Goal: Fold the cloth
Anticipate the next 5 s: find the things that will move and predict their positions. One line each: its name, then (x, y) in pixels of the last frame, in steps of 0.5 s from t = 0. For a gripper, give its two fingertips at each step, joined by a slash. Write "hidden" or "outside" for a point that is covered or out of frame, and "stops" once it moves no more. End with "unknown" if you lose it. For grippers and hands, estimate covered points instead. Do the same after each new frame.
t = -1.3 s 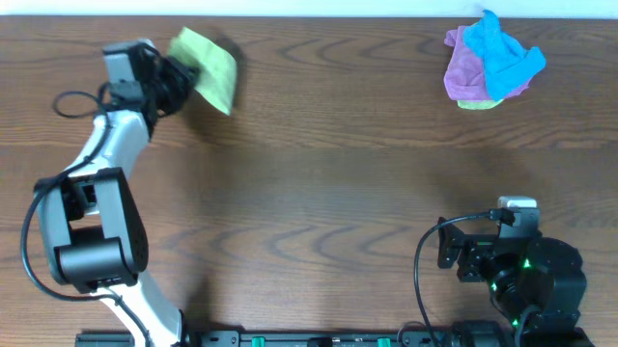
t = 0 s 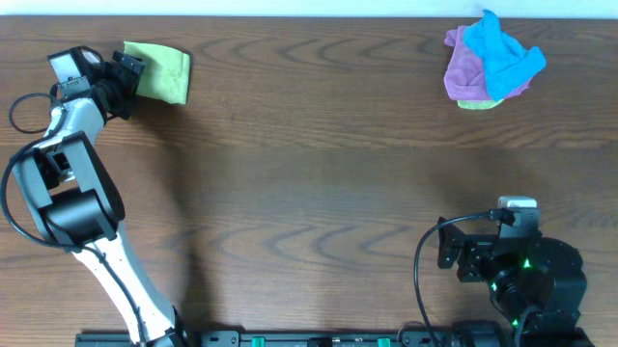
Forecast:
robot's left gripper: (135, 95)/(145, 63) (119, 87)/(138, 54) (149, 105)/(189, 82) (180, 134)/(224, 121) (201, 164)/(243, 159) (155, 212)/(202, 205) (147, 248)/(196, 244) (150, 252)/(199, 251) stops
robot's right gripper: (441, 217)/(495, 218) (441, 217)/(495, 218) (441, 217)/(496, 218) (441, 217)/(496, 218) (442, 217)/(496, 218) (441, 218)/(496, 218) (441, 218)/(496, 218) (441, 218)/(495, 218) (441, 218)/(496, 218) (440, 224)/(494, 224) (432, 236)/(483, 234)

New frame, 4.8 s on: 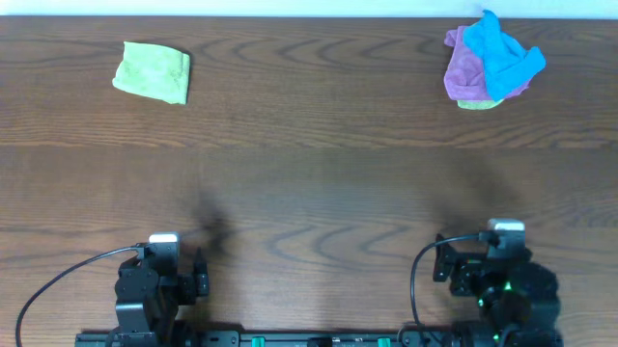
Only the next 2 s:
robot's right gripper: (439, 234)/(492, 234) (426, 243)/(475, 239) stops

